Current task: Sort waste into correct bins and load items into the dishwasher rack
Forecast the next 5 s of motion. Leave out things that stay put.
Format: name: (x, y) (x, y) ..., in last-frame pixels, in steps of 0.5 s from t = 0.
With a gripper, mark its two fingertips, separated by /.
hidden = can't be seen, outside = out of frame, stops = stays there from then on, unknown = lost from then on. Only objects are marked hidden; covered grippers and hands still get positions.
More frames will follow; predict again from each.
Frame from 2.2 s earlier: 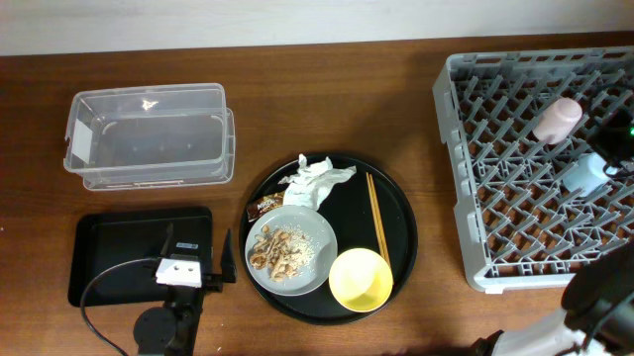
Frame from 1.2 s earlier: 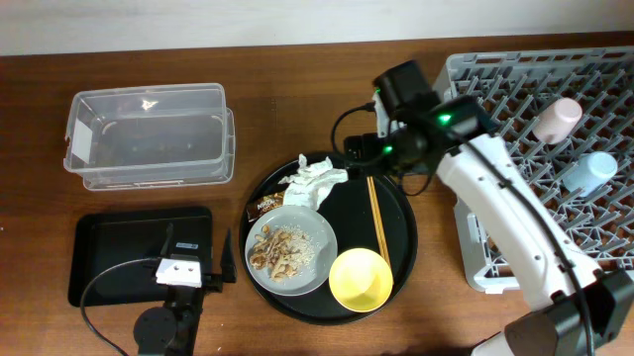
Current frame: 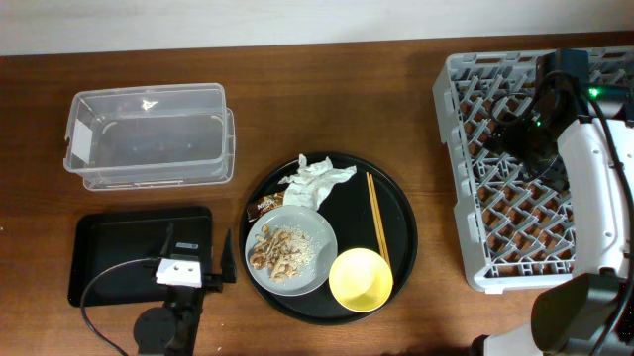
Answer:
crumpled white napkin: (316, 182) (316, 182) (316, 182) (316, 182) (316, 182) (316, 182) (316, 182) (315, 182) (314, 180) (314, 169) (244, 125)
robot's left gripper: (173, 225)/(227, 230) (240, 230)/(282, 278) (213, 203)/(262, 229) (242, 154)/(286, 169) (290, 167)/(335, 189) (301, 175)/(326, 187) (294, 170)/(314, 180) (305, 179)/(310, 182) (307, 174)/(307, 174) (313, 157)/(313, 157) (211, 105)/(211, 105)

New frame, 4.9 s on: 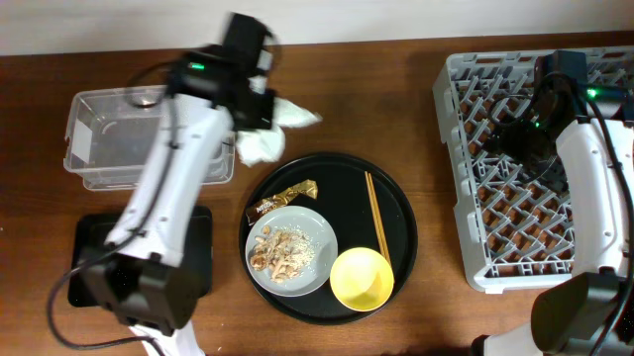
crumpled white napkin: (271, 130) (170, 113) (128, 111) (138, 119) (163, 148) stops
robot's left gripper: (252, 117)/(252, 117) (119, 104)/(119, 104) (111, 111)/(111, 111) (118, 117)/(118, 110) (135, 129)/(141, 93) (258, 117)/(300, 108) (277, 156)/(321, 177) (280, 174)/(319, 196) (286, 182)/(324, 203) (281, 187)/(315, 205) (290, 195)/(305, 203)

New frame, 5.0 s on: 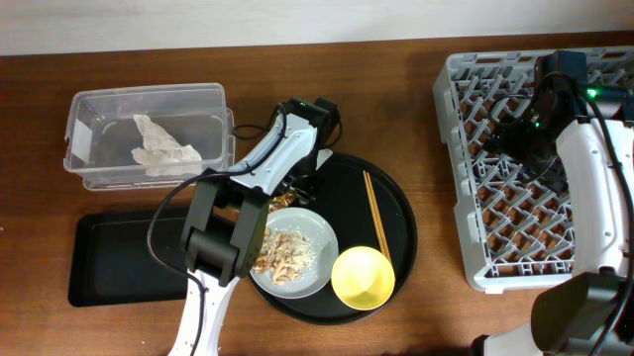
gold and brown wrapper: (279, 202) (277, 201) (266, 145) (171, 120) (161, 131) stops
robot's left gripper: (291, 195)/(304, 202) (300, 187)/(300, 187) (283, 120)/(283, 120) (150, 107)/(151, 105) (138, 137)/(149, 100) (117, 129)/(153, 88) (118, 216)/(163, 174) (140, 254)/(184, 214) (252, 222)/(300, 204) (290, 225)/(336, 215) (312, 224)/(354, 216)

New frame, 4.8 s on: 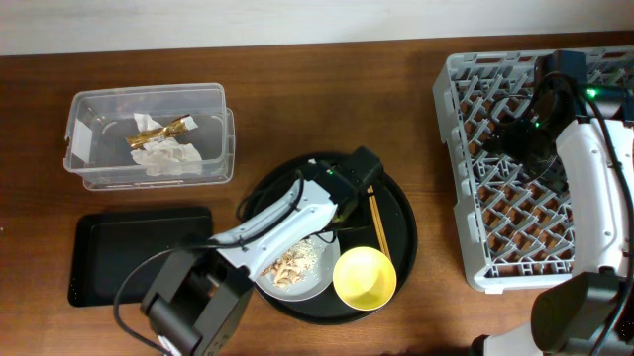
grey plate: (293, 255) (293, 255) (293, 255) (293, 255) (287, 244) (281, 242) (255, 222) (205, 212) (161, 207) (158, 213) (155, 220)
food scraps: (284, 258) (284, 258) (284, 258) (284, 258) (280, 242) (274, 238) (245, 217) (199, 214) (158, 217) (149, 226) (140, 234)
yellow bowl: (365, 278) (365, 278) (365, 278) (365, 278) (349, 287) stops
wooden chopsticks: (377, 222) (377, 222) (377, 222) (377, 222) (378, 235) stops
robot's left gripper: (310, 226)/(354, 217) (316, 228)/(353, 222) (316, 235)/(344, 229) (326, 233)/(333, 231) (328, 231)/(328, 231) (323, 228)/(323, 228) (305, 210)/(305, 210) (241, 182)/(241, 182) (204, 172)/(204, 172) (179, 170)/(179, 170) (160, 175)/(160, 175)

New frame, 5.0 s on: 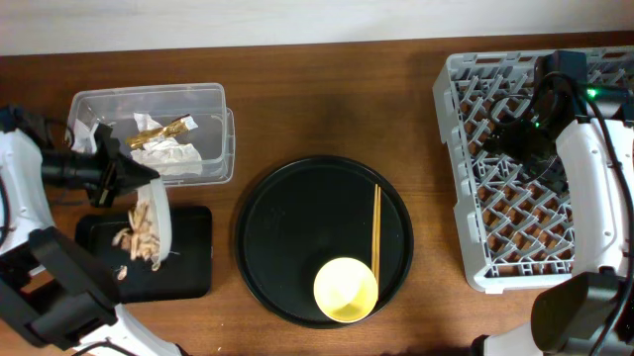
grey plate: (155, 220) (156, 226) (154, 222) (150, 222) (145, 225) (133, 222) (105, 219) (153, 215) (220, 211) (286, 207) (297, 209)
food scraps: (140, 234) (144, 248) stops
robot's left gripper: (160, 175)/(160, 175) (142, 190)/(142, 190) (137, 185)/(137, 185) (134, 185)/(134, 185) (135, 191)/(135, 191) (109, 181)/(109, 181) (77, 191)/(77, 191) (127, 187)/(127, 187) (277, 178)/(277, 178) (332, 194)/(332, 194) (352, 209)/(352, 209)

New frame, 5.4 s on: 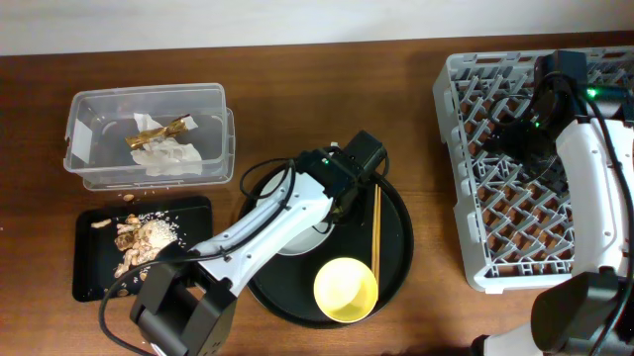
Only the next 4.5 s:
robot's left gripper: (340, 212)/(340, 212) (335, 218)/(340, 219) (304, 213)/(326, 215) (198, 210)/(249, 204) (175, 236)/(223, 219) (202, 238)/(235, 227) (195, 238)/(219, 230) (199, 233)/(218, 228) (207, 236)/(216, 234) (211, 240)/(211, 240)

